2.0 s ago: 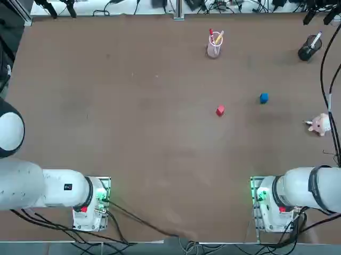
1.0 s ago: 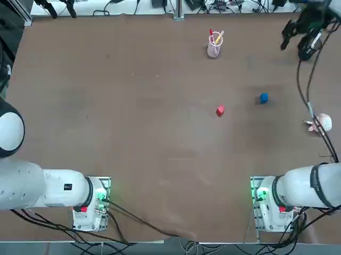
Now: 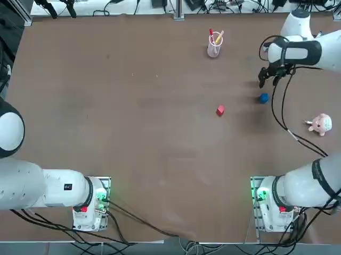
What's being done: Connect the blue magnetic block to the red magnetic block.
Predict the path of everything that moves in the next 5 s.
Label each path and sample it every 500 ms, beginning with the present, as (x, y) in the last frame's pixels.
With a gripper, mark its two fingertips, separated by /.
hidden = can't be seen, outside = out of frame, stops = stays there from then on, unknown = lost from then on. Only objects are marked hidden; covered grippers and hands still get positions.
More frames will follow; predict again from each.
blue magnetic block: (264, 98) (264, 98) (264, 98) (263, 97) (261, 88) (259, 87) stops
right gripper: (261, 88)/(274, 86) (259, 94)/(272, 92) (258, 100)/(270, 97) (259, 98)/(268, 96) (257, 90)/(266, 88) (255, 87)/(266, 84) (254, 84)/(267, 82) (247, 82)/(260, 78) (234, 79)/(246, 71) (217, 95)/(227, 84) (214, 106)/(224, 95)

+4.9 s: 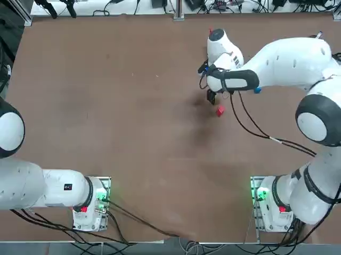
red magnetic block: (220, 110) (220, 110) (220, 110) (221, 110) (222, 110) (222, 101) (228, 89) (235, 76) (238, 80) (242, 83) (247, 86)
right gripper: (213, 105)/(223, 94) (215, 109)/(224, 99) (217, 114)/(225, 104) (219, 116)/(224, 106) (219, 116)/(223, 107) (219, 107)/(225, 100) (227, 95)/(229, 88) (238, 83)/(233, 74) (239, 87)/(237, 77) (242, 90)/(241, 79) (246, 92)/(246, 82)

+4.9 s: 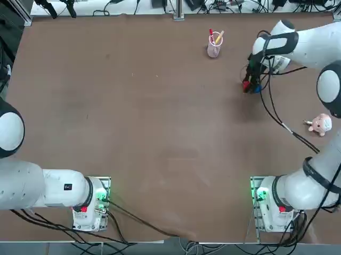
right gripper: (245, 92)/(245, 82) (247, 93)/(247, 82) (250, 93)/(250, 81) (251, 94)/(251, 82) (250, 95)/(250, 83) (249, 90)/(247, 76) (258, 72)/(252, 58) (276, 48)/(265, 36) (285, 36)/(271, 24) outside outside

